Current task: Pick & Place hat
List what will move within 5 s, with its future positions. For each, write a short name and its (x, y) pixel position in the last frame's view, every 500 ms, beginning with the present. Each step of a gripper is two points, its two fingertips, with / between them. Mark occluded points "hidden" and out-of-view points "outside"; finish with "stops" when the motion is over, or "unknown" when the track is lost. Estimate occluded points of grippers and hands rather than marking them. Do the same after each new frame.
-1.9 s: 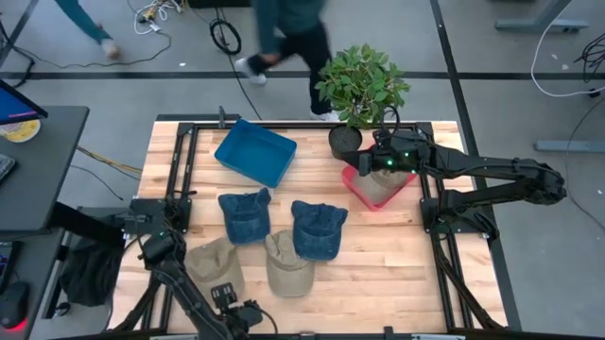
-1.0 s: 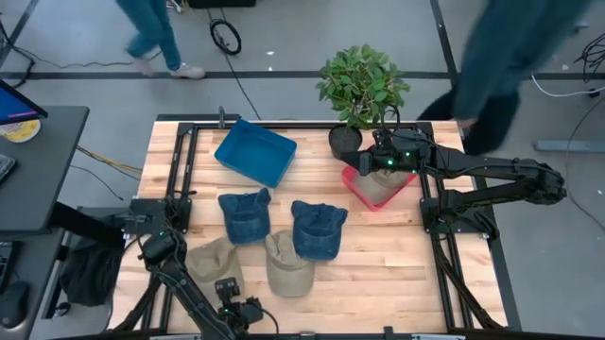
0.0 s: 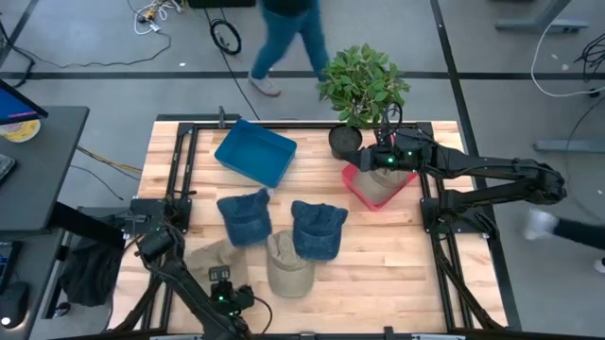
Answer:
beige baseball cap: (217, 270) (220, 297) (261, 294) (269, 228) (282, 176) (310, 178) (326, 179) (335, 177) (337, 179) stops
robot's left gripper: (222, 287)/(222, 288) (218, 306)/(218, 307) (235, 293)/(235, 294) (253, 230)/(252, 231) (267, 184)/(267, 184) (288, 191)/(288, 191) (310, 182)/(310, 182) (322, 179)/(321, 180) (323, 177)/(323, 177) (325, 180)/(323, 183) (324, 175)/(321, 194)
robot's right gripper: (340, 155)/(345, 154) (338, 154)/(342, 153) (338, 160)/(339, 159) (350, 145)/(341, 148) (345, 164)/(339, 171) (343, 162)/(336, 169) (346, 166)/(337, 174) (348, 164)/(339, 170) (340, 171)/(340, 171) stops

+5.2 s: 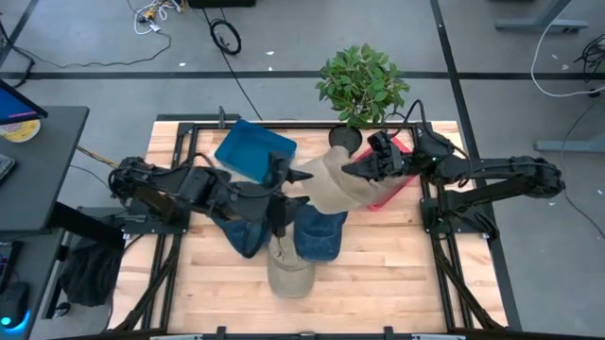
beige baseball cap: (337, 181) (354, 182) (372, 183) (387, 176) (391, 169) stops
robot's left gripper: (313, 176)/(311, 197) (279, 159)/(284, 181) (273, 167)/(278, 190) (258, 162)/(263, 186) (259, 159)/(264, 183) stops
robot's right gripper: (343, 169)/(343, 169) (366, 184)/(366, 184) (372, 181)/(372, 181) (386, 172)/(386, 172) (390, 166)/(390, 166) (387, 162)/(387, 162) (385, 163)/(385, 163) (385, 165)/(387, 163) (385, 168)/(392, 161) (387, 163)/(397, 155) (388, 159)/(388, 158)

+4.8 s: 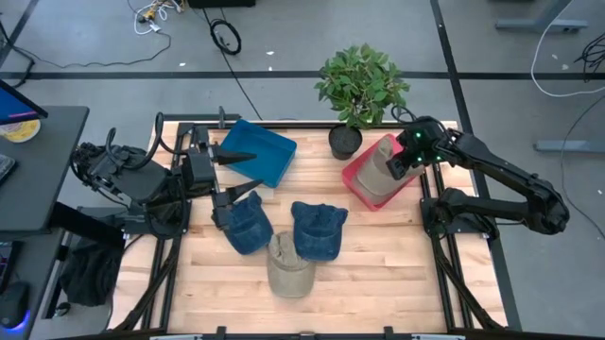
robot's left gripper: (258, 156)/(264, 179) (258, 156)/(264, 179) (257, 155)/(264, 179) (258, 153)/(264, 176) (258, 164)/(263, 187) (264, 206)/(263, 229) (284, 250)/(283, 272) (275, 287)/(272, 308) (281, 296)/(276, 314) (294, 300)/(288, 316) (300, 290)/(295, 305)
robot's right gripper: (386, 163)/(393, 158) (391, 163)/(392, 163) (390, 170)/(390, 170) (390, 165)/(390, 165) (385, 149)/(385, 149) (370, 160)/(371, 160) (359, 165)/(359, 165) (359, 176)/(359, 176) stops

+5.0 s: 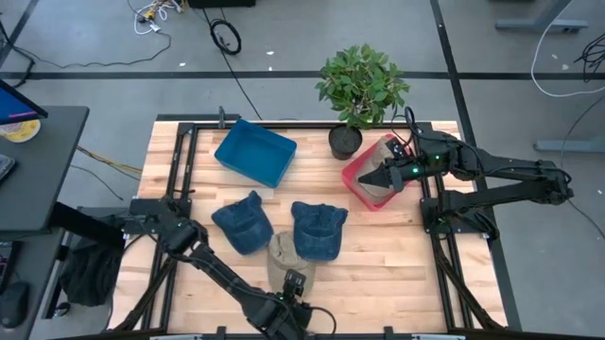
beige baseball cap: (290, 264) (289, 261) (288, 257) (287, 254) (287, 254) (287, 254) (288, 242) (295, 240) (302, 240) (309, 238) (311, 207)
blue denim cap: (244, 224) (243, 221) (243, 218) (242, 216) (242, 216) (242, 216) (242, 212) (242, 208) stops
blue denim cap: (318, 230) (318, 227) (318, 225) (319, 224) (319, 224) (319, 224) (322, 216) (328, 213) (331, 220) (332, 232) (333, 237)
robot's left gripper: (300, 290)/(295, 305) (302, 285)/(297, 299) (293, 289)/(293, 289) (283, 295)/(283, 295) (283, 299)/(280, 308) (279, 278)/(275, 295) (281, 262)/(278, 275) (287, 253)/(287, 254) (293, 271)/(293, 271) (284, 276)/(284, 276) (288, 227)/(288, 227)
robot's right gripper: (358, 181)/(358, 181) (359, 184)/(359, 184) (359, 184)/(359, 184) (358, 180)/(358, 180) (358, 179)/(358, 179) (358, 179)/(358, 179) (358, 179)/(358, 179) (358, 179)/(358, 179) (358, 179)/(358, 179) (364, 187)/(363, 187) (360, 196)/(356, 196)

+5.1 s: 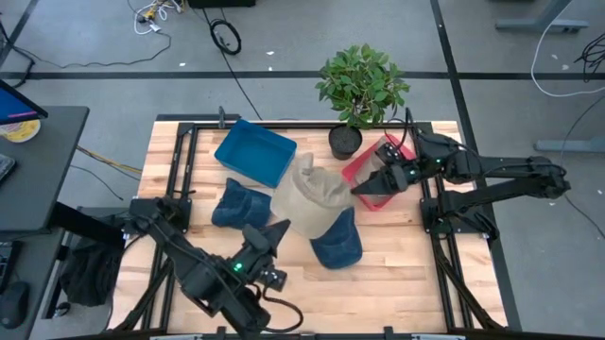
beige baseball cap: (311, 197) (309, 200) (309, 201) (311, 199) (312, 198) (333, 182) (364, 182) (376, 176) (383, 169) (389, 161) (389, 163)
robot's left gripper: (288, 222)/(288, 222) (283, 217)/(283, 217) (284, 219)/(284, 219) (288, 213)/(288, 213) (288, 216)/(289, 222) (265, 204)/(274, 222) (234, 178)/(248, 198) (234, 176)/(248, 194) (234, 171)/(248, 189) (236, 163)/(251, 180) (236, 161)/(251, 178)
robot's right gripper: (356, 192)/(352, 192) (337, 177)/(331, 180) (324, 186)/(315, 191) (319, 192)/(318, 192) (319, 191)/(319, 191) (336, 170)/(336, 170) (367, 180)/(367, 180) (377, 171)/(377, 171) (391, 155)/(391, 155) stops

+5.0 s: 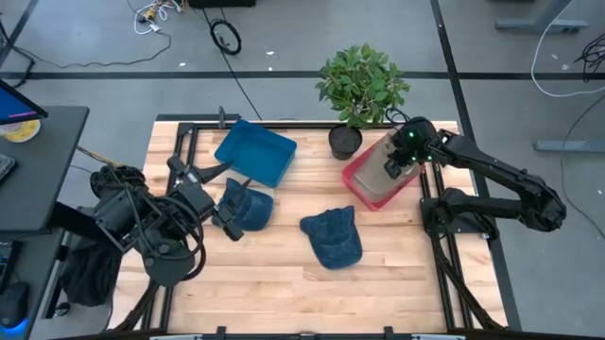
robot's right gripper: (388, 156)/(389, 156) (389, 163)/(394, 158) (388, 152)/(400, 142) (401, 152)/(415, 145) (403, 142)/(405, 140) (397, 167)/(397, 167) (396, 156)/(396, 156) (387, 164)/(387, 164) (389, 150)/(389, 150) (409, 170)/(409, 170) (414, 183)/(414, 183)

